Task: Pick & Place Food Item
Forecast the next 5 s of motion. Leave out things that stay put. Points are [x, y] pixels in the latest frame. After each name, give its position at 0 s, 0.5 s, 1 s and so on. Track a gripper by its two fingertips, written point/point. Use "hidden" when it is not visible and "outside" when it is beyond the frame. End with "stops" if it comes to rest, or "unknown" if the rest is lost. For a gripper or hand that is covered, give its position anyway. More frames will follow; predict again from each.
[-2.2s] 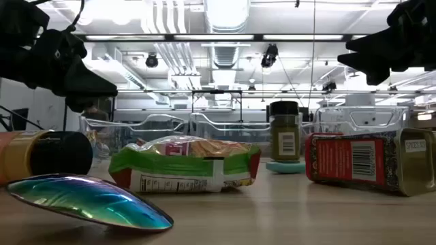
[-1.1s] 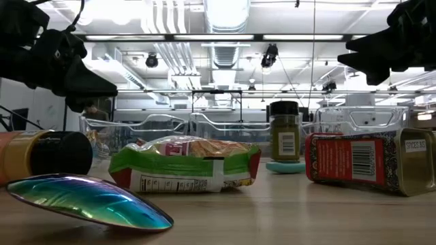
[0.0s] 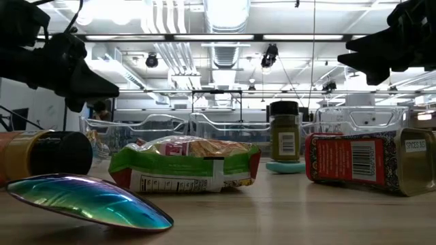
robot's left gripper: [119, 95]/[119, 91] [120, 91]/[120, 84] [123, 46]/[122, 37] [133, 29]/[133, 20] [139, 34]/[140, 27] [130, 37]/[131, 30] [128, 43]/[129, 35] stops
robot's right gripper: [346, 47]/[338, 58] [346, 47]/[338, 58] [346, 47]/[338, 58] outside/[349, 5] outside/[349, 3] [338, 19]/[337, 36] [311, 13]/[307, 34] [285, 57]/[284, 75] [282, 95]/[286, 100] [279, 103]/[287, 110] [276, 108]/[284, 115]

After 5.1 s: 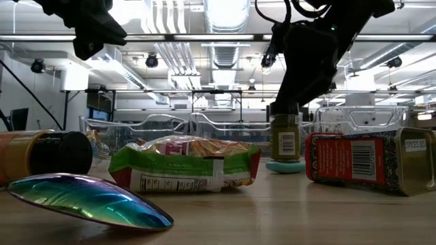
spice jar with black lid: [285, 132] [285, 132] [271, 105] [292, 95] [313, 85] [305, 113] [307, 128] [309, 137] [309, 139] hidden hidden
robot's right gripper: [277, 108]/[283, 115] [278, 110]/[282, 113] [266, 74]/[271, 82] [282, 49]/[288, 56] [308, 69]/[316, 73] [299, 98]/[307, 100] [299, 119]/[308, 120] [301, 124]/[309, 124] [298, 126]/[311, 126] [300, 115]/[314, 117] [327, 66]/[341, 76]

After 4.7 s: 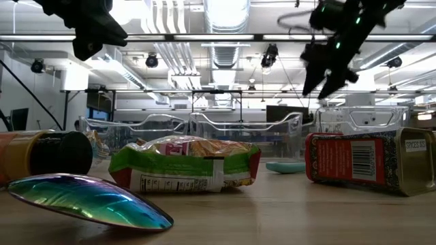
yellow snack packet: hidden hidden hidden hidden hidden hidden [398, 137] [370, 111] [334, 78] [301, 61] [273, 73]
robot's left gripper: [126, 45]/[127, 38] [129, 43]/[129, 35] [151, 36]/[151, 29] stops
robot's right gripper: [303, 94]/[317, 98] [334, 53]/[352, 68] [376, 70]/[410, 84] [391, 92]/[412, 106] [360, 138]/[392, 141] [371, 152]/[385, 152] [374, 148]/[374, 148] [352, 96]/[352, 96] [323, 42]/[323, 42] [290, 29]/[290, 29] [271, 46]/[271, 46]

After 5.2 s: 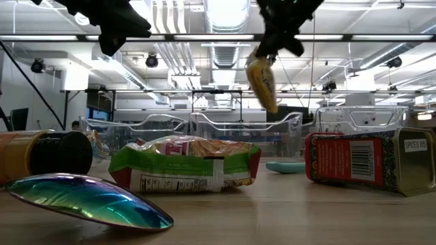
yellow snack packet: [262, 82] [263, 108] [270, 132] [275, 140] [274, 140] [273, 140] [271, 140] [270, 140] [264, 145] [260, 148] [260, 148]
robot's left gripper: [150, 35]/[150, 28] [150, 36]/[150, 29] [150, 37]/[151, 30] [150, 38]/[150, 30] [150, 38]/[150, 31] [150, 38]/[150, 31] [150, 38]/[150, 31] [150, 38]/[150, 31] [150, 38]/[150, 31] [139, 46]/[140, 38] [152, 71]/[151, 69]
robot's right gripper: [256, 58]/[256, 58] [255, 89]/[255, 89] [260, 112]/[260, 112] [257, 129]/[257, 129] [255, 129]/[255, 129] [254, 127]/[254, 127] [251, 125]/[257, 128] [251, 91]/[259, 98] [287, 54]/[285, 65] [307, 34]/[311, 53] [313, 21]/[319, 40]

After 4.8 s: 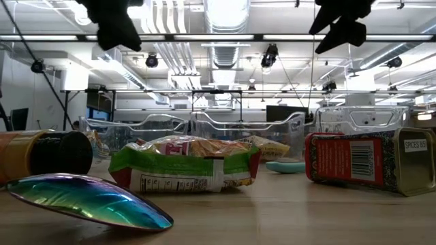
robot's left gripper: [142, 52]/[142, 46] [150, 103]/[146, 102] [153, 127]/[143, 130] [156, 143]/[144, 149] [162, 148]/[150, 153] [165, 156]/[158, 158] [167, 160]/[160, 162] [162, 170]/[156, 172] [154, 163]/[153, 164] [168, 124]/[167, 123] [168, 76]/[169, 75]
robot's right gripper: [311, 34]/[316, 52] [328, 2]/[331, 25] [339, 2]/[340, 25] [340, 3]/[342, 25] stops

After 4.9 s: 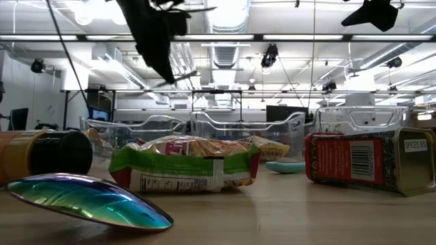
thin gray utensil: [177, 80] [159, 89] [149, 120] hidden hidden hidden hidden hidden hidden hidden hidden
clear plastic bin: [134, 139] [134, 139] [134, 139] [130, 138] [126, 138] [122, 137] stops
robot's left gripper: [171, 80]/[171, 80] [156, 93]/[156, 93] [149, 124]/[149, 124] [151, 129]/[151, 129] [145, 130]/[145, 130] [142, 143]/[142, 143] [141, 145]/[141, 145] [136, 145]/[136, 145] [124, 153]/[124, 152] stops

